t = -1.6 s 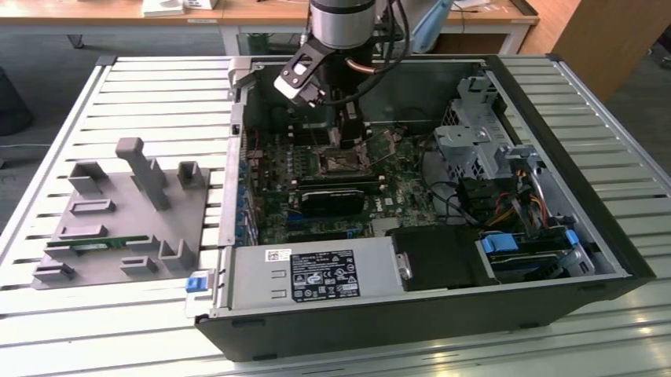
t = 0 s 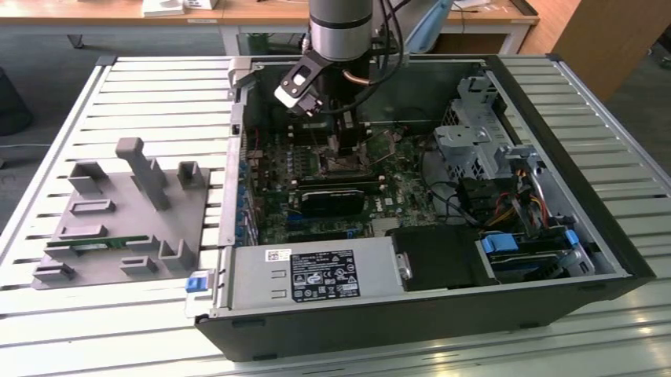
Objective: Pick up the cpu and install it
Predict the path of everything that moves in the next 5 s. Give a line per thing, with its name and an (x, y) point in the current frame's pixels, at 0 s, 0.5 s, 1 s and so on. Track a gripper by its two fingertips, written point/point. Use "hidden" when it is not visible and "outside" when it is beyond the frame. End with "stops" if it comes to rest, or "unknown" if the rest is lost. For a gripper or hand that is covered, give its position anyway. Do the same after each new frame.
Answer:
gripper: (345, 159)/(341, 140) (344, 160)/(340, 142) (343, 164)/(339, 146) (343, 167)/(339, 149) (342, 170)/(339, 152) stops

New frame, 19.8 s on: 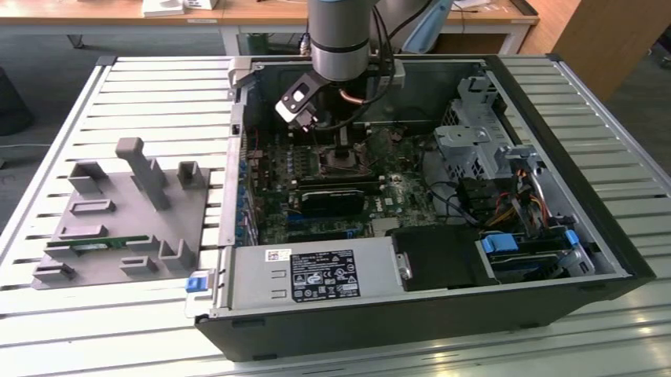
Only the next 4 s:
gripper: (342, 161)/(342, 160) (342, 160)/(342, 160) (342, 159)/(342, 159) (342, 157)/(342, 157) (342, 155)/(342, 154) (343, 151)/(343, 150) (344, 143)/(344, 142) stops

